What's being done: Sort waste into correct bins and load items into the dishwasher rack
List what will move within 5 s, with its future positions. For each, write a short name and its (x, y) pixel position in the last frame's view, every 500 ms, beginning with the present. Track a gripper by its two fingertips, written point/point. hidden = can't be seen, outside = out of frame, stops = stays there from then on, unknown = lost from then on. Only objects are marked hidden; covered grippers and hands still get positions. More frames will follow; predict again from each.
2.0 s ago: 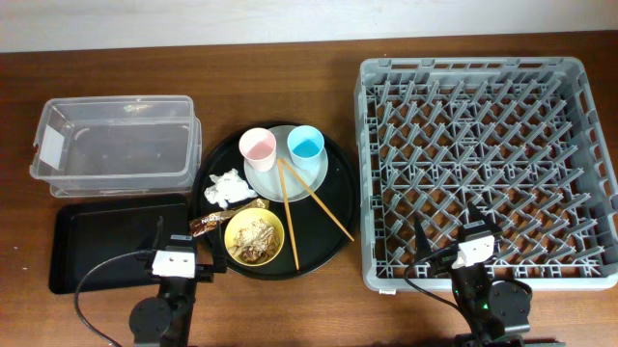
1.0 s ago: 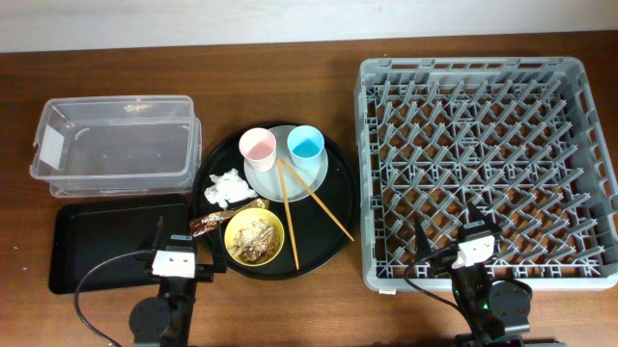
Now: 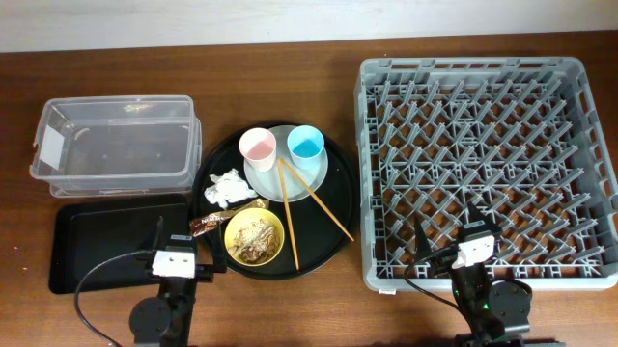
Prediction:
yellow bowl: (254, 236) (254, 236) (254, 236) (254, 236) (254, 236) (254, 236) (254, 236) (246, 230) (233, 221) (151, 234) (131, 227)
beige food scraps: (254, 241) (254, 241) (254, 241) (254, 241) (254, 241) (254, 241) (254, 241) (246, 235) (233, 226) (149, 242) (136, 250)
robot's left gripper: (164, 218)/(217, 222) (163, 218)/(217, 222) (163, 218)/(219, 227) (194, 182)/(241, 192) (209, 214)/(222, 212) (276, 235)/(294, 238) (280, 240)/(290, 242) (283, 241)/(283, 241) (259, 216)/(259, 216) (166, 211)/(166, 211) (139, 213)/(139, 213)

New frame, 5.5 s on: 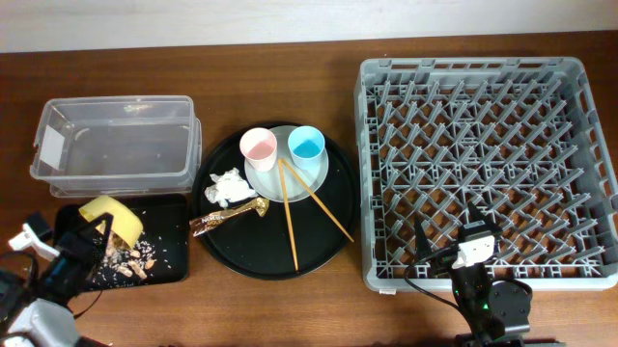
yellow bowl: (111, 220) (121, 223) (130, 225) hidden hidden hidden (138, 242) (119, 230) (104, 223) (107, 216) (109, 213)
robot's left gripper: (111, 216)/(111, 216) (96, 218)/(96, 218) (95, 217)/(95, 217) (124, 194)/(124, 192) (168, 218)/(179, 212) (154, 226)/(166, 220) (162, 226)/(165, 224) (145, 214)/(145, 214) (116, 210)/(116, 210) (102, 207)/(102, 207) (97, 205)/(97, 205)

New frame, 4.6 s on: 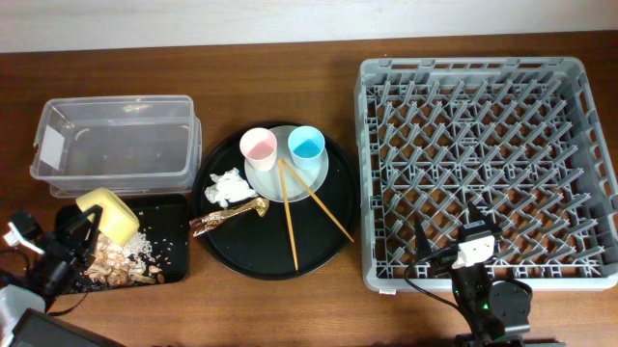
yellow bowl: (108, 215) (109, 213) (110, 211) (171, 213) (231, 215) (258, 235) (263, 243) stops
robot's left gripper: (100, 208)/(100, 208) (97, 205)/(97, 205) (100, 203)/(100, 203) (111, 199)/(111, 199) (241, 204)/(241, 204) (287, 247)/(288, 247) (254, 217)/(278, 225) (202, 182)/(232, 182) (213, 178)/(239, 180) (216, 182)/(242, 186) (229, 188)/(234, 189)

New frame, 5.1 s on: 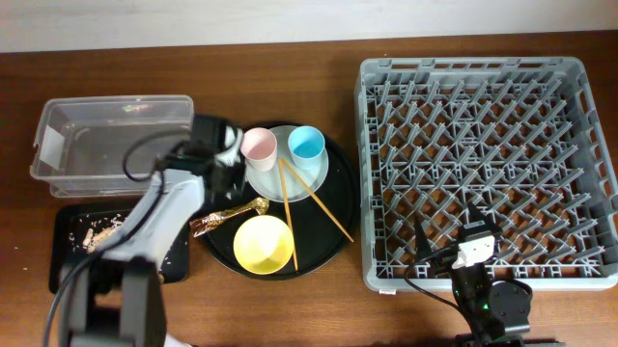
brown and gold wrapper: (229, 216) (229, 216) (229, 216) (229, 216) (229, 216) (228, 216) (194, 180) (150, 123) (123, 147) stops
robot's left gripper: (227, 169)/(231, 170) (134, 131)/(152, 129) (160, 165)/(191, 159) (203, 230)/(235, 231) (199, 207)/(229, 215) (204, 214)/(232, 223) (211, 184)/(218, 185) (118, 142)/(128, 139) (100, 139)/(146, 120) (181, 215)/(214, 190) (197, 230)/(207, 225)

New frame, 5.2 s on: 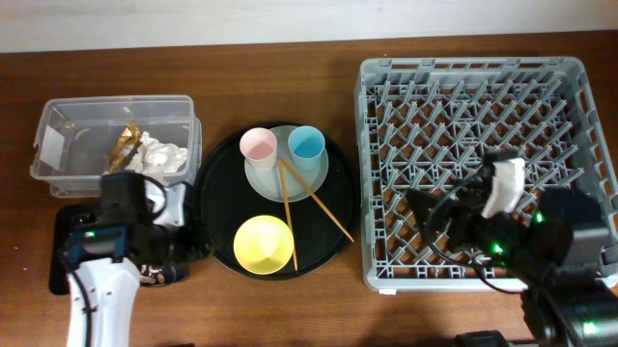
wooden chopstick: (289, 215) (289, 215) (289, 215) (289, 215) (289, 215) (289, 215) (289, 215) (291, 214) (295, 197) (361, 164) (423, 147)
robot's left gripper: (208, 243)/(219, 239) (234, 254)/(249, 253) (225, 250)/(240, 248) (227, 250)/(242, 249) (201, 220)/(219, 218) (162, 210)/(208, 194) (171, 211)/(216, 194) stops
robot's right gripper: (406, 192)/(446, 189) (383, 200)/(413, 202) (383, 208)/(414, 209) (385, 209)/(416, 211) (356, 221)/(393, 214) (295, 220)/(321, 211) (286, 223)/(305, 218) (289, 226)/(301, 223) (296, 214)/(296, 214) (374, 179)/(375, 179) (439, 164)/(439, 164)

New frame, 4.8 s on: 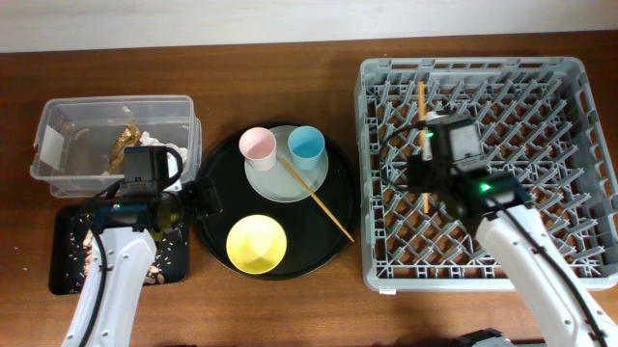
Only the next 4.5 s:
wooden chopstick: (423, 147) hidden hidden (440, 169) (441, 174) (445, 177) (460, 165) (454, 172) (442, 184) (431, 196)
grey dishwasher rack: (485, 173) (485, 173) (485, 173) (485, 173) (484, 175) (481, 186) stops
robot's right gripper: (425, 164)/(425, 164) (425, 168)/(442, 168) (363, 174)/(378, 170) (445, 185)/(464, 185) (449, 198)/(450, 198) (448, 190)/(448, 190) (460, 179)/(461, 179) (452, 178)/(469, 179) (390, 175)/(404, 176) (359, 196)/(373, 196)

